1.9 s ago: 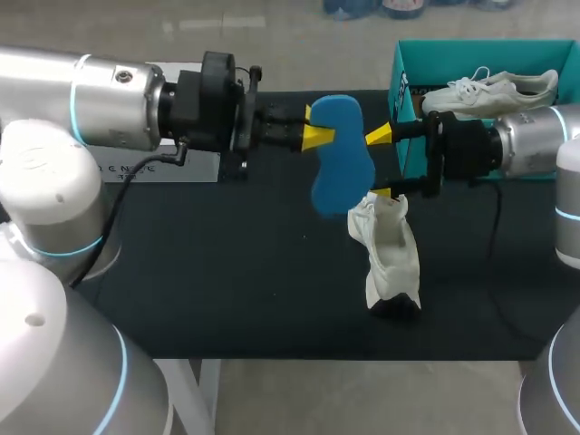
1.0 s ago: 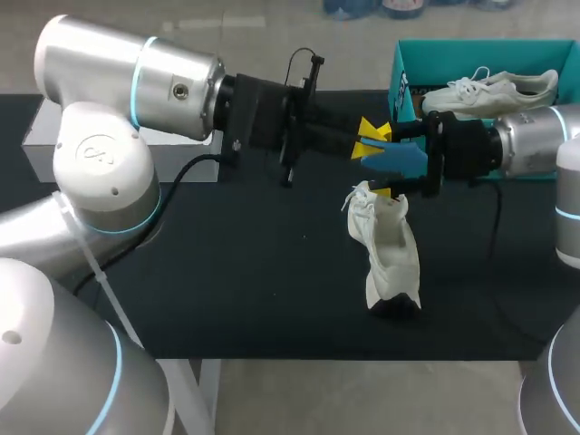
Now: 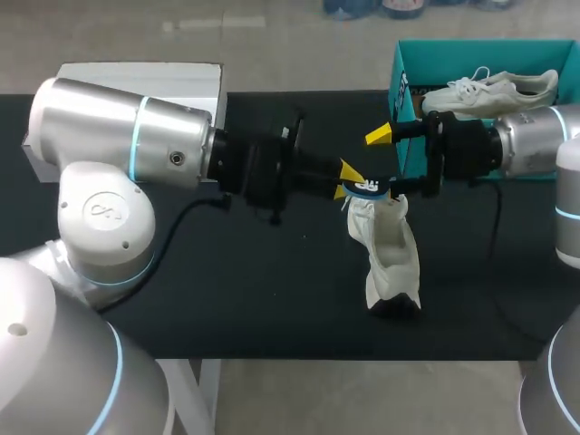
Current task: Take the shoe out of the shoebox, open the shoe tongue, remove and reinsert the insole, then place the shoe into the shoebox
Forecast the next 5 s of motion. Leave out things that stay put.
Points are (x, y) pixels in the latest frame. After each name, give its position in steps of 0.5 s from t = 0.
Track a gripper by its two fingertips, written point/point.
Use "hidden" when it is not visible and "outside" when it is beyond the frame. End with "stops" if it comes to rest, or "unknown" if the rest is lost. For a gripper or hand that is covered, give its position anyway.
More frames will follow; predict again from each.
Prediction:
blue and black insole: (366, 187) (385, 184) (382, 187) (373, 190) (374, 180) (371, 175) (372, 183) (372, 189) stops
robot's left gripper: (362, 184)/(361, 186) (385, 177)/(385, 179) (372, 186)/(371, 189) (364, 193)/(363, 196) (372, 188)/(371, 191) (372, 194)/(372, 197) (367, 190)/(350, 232) (332, 163)/(297, 212) (336, 140)/(293, 181) (349, 111)/(299, 144) (350, 123)/(294, 138)
robot's right gripper: (366, 142)/(367, 184) (366, 142)/(367, 184) (366, 142)/(367, 184) (366, 142)/(367, 184) (367, 155)/(367, 173) (367, 163)/(367, 165) stops

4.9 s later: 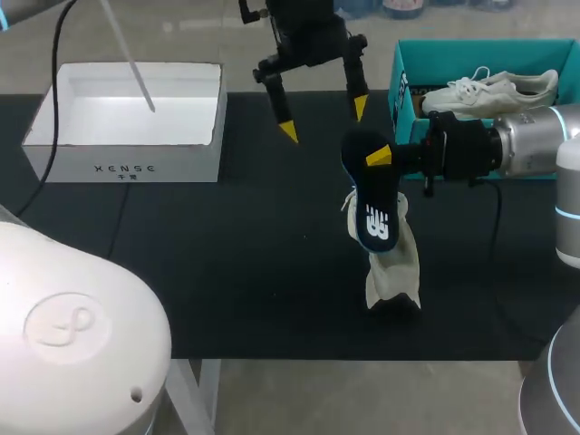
blue and black insole: (372, 190) (372, 190) (372, 191) (388, 193) (379, 196) (371, 198) stops
robot's left gripper: (352, 120)/(297, 139) (347, 127)/(292, 138) (344, 129)/(288, 141) (344, 130)/(288, 142) (343, 130)/(288, 142) (344, 129)/(288, 142) (334, 136)/(278, 152) (306, 156)/(258, 182) (291, 157)/(259, 198) (286, 156)/(263, 202) (285, 158)/(263, 203)
robot's right gripper: (367, 163)/(367, 165) (367, 163)/(367, 165) (367, 163)/(367, 165) (381, 161)/(381, 163) (369, 169)/(369, 172) (363, 168)/(363, 171) stops

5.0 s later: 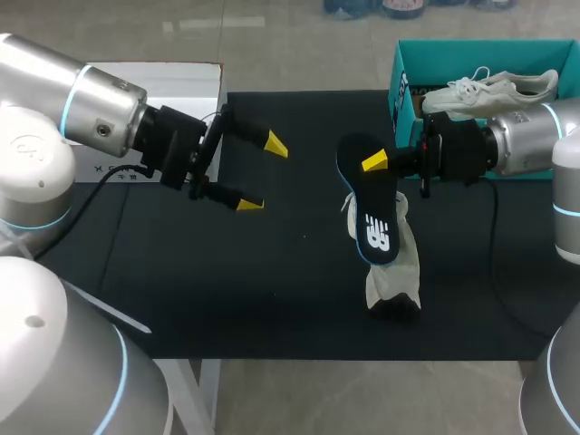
blue and black insole: (371, 198) (371, 198) (371, 198) (371, 198) (371, 198) (371, 198) (371, 198) (371, 199) (371, 199) (369, 199) (356, 204)
robot's left gripper: (285, 158)/(263, 203) (280, 158)/(268, 203) (301, 178)/(295, 220) (326, 183)/(320, 223) (356, 175)/(349, 213) (361, 182)/(356, 204) (362, 185)/(359, 198) (361, 189)/(361, 191) (361, 189)/(361, 190) (363, 187)/(363, 188) (348, 192)/(348, 194)
robot's right gripper: (363, 168)/(363, 171) (363, 168)/(363, 171) (363, 168)/(363, 171) (363, 168)/(363, 171) (363, 168)/(363, 171) (363, 168)/(363, 171) (363, 168)/(363, 171) (363, 168)/(363, 171) (363, 168)/(363, 170) (363, 165)/(364, 174) (411, 159)/(416, 193)

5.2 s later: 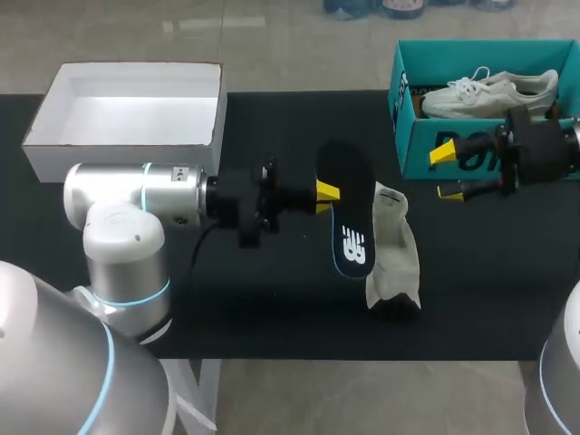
blue and black insole: (348, 208) (341, 220) (337, 225) (337, 227) (339, 230) (341, 232) (343, 232) (345, 233) (349, 240) (356, 251) (364, 262)
robot's left gripper: (339, 197)/(339, 198) (330, 209)/(330, 211) (327, 214)/(327, 215) (328, 215)/(327, 216) (331, 218)/(331, 219) (333, 223)/(333, 225) (335, 221)/(335, 223) (335, 221)/(335, 223) (335, 221)/(335, 223) (342, 235)/(342, 236) (353, 253)/(353, 255)
robot's right gripper: (430, 161)/(437, 191) (448, 164)/(460, 188) (470, 186)/(484, 194) (504, 207)/(514, 199) (519, 212)/(526, 194) (543, 220)/(547, 187) stops

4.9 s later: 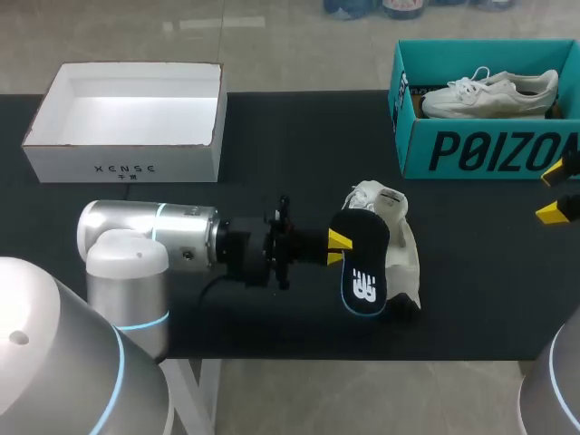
blue and black insole: (361, 260) (379, 270) (389, 270) (397, 268) (405, 266) (400, 258) (395, 250) (390, 242) (392, 242) stops
robot's left gripper: (351, 248)/(351, 250) (368, 264)/(368, 266) (384, 255)/(384, 257) (396, 250)/(396, 252) (395, 255)/(395, 257) (385, 261)/(385, 263) (382, 250)/(382, 252) (380, 246)/(380, 248) (382, 238)/(379, 253) (387, 250)/(387, 252) (390, 248)/(390, 250)

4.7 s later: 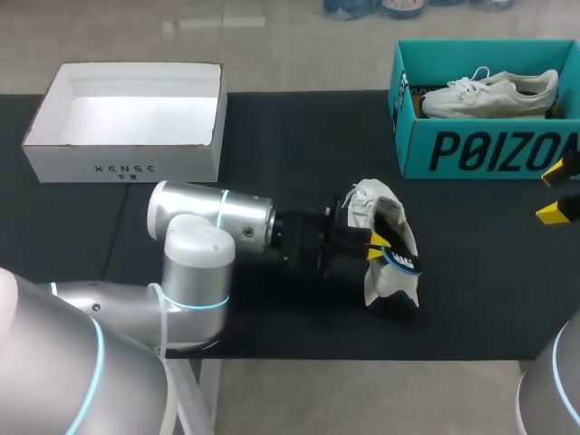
robot's left gripper: (389, 249)/(389, 251) (387, 245)/(387, 247) (390, 235)/(387, 250) (394, 241)/(390, 260) (394, 249)/(394, 251) (391, 246)/(390, 249) (393, 238)/(390, 250) (396, 248)/(395, 252) (390, 244)/(390, 246) stops

